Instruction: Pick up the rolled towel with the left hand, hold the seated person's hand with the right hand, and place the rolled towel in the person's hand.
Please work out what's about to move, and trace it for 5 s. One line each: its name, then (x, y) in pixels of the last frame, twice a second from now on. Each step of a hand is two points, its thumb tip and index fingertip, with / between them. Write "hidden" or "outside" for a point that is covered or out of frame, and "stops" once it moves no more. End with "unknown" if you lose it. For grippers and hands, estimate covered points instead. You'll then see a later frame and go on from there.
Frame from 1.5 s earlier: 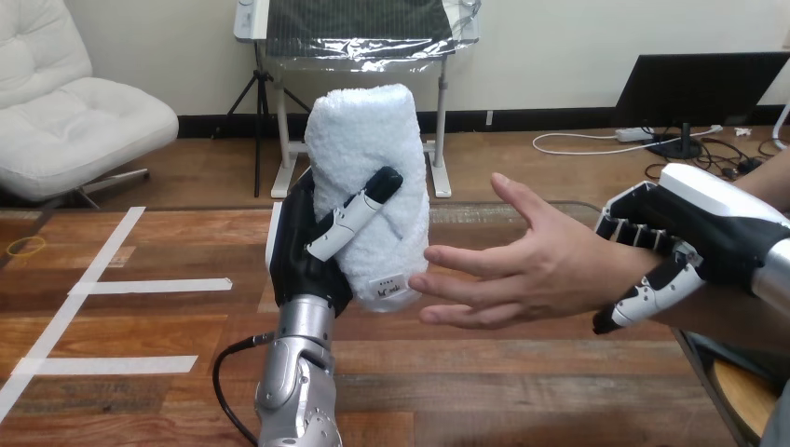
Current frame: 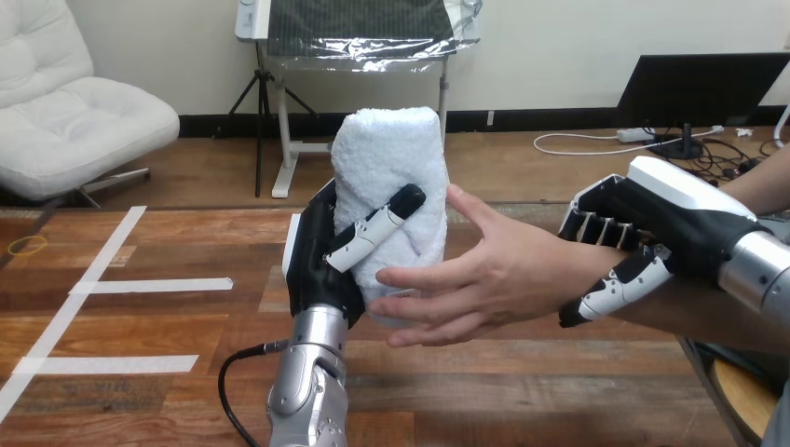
white rolled towel: (390, 215) (393, 216) (406, 219) (421, 222) (433, 222) (438, 221) (443, 219) (447, 214) (452, 207) (468, 197) (490, 181)
left robot hand: (417, 193)/(393, 177) (421, 194)/(395, 177) (434, 197)/(408, 178) (451, 202)/(423, 180) (462, 206)/(436, 180) (466, 206)/(440, 179) (470, 205)/(445, 178) (467, 195)/(447, 175) (458, 179)/(447, 170) (438, 156)/(453, 155) (418, 125)/(447, 132)
right robot hand: (565, 320)/(564, 246) (560, 320)/(560, 247) (560, 319)/(560, 246) (558, 317)/(558, 246) (560, 317)/(558, 246) (561, 319)/(559, 247) (562, 320)/(560, 249) (560, 319)/(555, 243) (554, 314)/(546, 233) (552, 301)/(541, 222) (572, 262)/(561, 189)
human hand: (448, 189)/(377, 275) (449, 200)/(373, 280) (449, 210)/(373, 276) (449, 223)/(378, 274) (457, 227)/(388, 272) (461, 227)/(393, 271) (465, 227)/(398, 270) (471, 224)/(406, 265) (479, 220)/(415, 257) (492, 216)/(424, 251) (512, 209)/(436, 240)

